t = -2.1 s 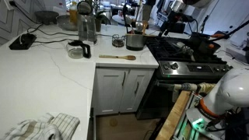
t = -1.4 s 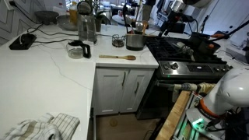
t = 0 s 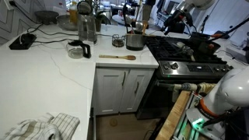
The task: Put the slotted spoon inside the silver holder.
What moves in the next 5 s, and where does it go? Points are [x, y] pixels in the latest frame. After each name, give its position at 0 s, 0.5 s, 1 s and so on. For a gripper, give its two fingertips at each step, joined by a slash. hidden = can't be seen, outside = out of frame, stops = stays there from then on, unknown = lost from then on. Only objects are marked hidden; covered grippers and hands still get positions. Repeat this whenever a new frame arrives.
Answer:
wooden slotted spoon: [142, 35] [142, 35] [142, 35] [142, 35] [142, 35] [142, 35] [142, 33] [143, 26] [145, 22] [146, 22] [147, 24]
gripper: [165, 35]/[161, 32] [167, 35]/[166, 28] [161, 38]/[160, 30] [157, 39]/[156, 31] [152, 40]/[151, 32] [150, 38]/[149, 32] [153, 35]/[153, 31] [155, 29]/[155, 29] [158, 23]/[158, 23] [161, 17]/[161, 16] [160, 17]/[160, 17]

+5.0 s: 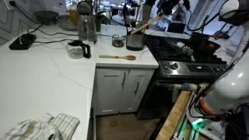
wooden slotted spoon: [147, 24] [146, 28] [144, 29] [143, 28] [140, 27] [138, 26] [137, 27] [138, 30] stops
gripper: [160, 17]/[160, 17] [156, 22]/[156, 21] [155, 21]/[155, 21] [153, 20]/[153, 20] [149, 18]/[148, 18] [144, 18]/[144, 17] [144, 19]/[141, 18] [146, 20]/[139, 17] [151, 17]/[144, 15] [150, 15]/[144, 16] [150, 19]/[143, 20]

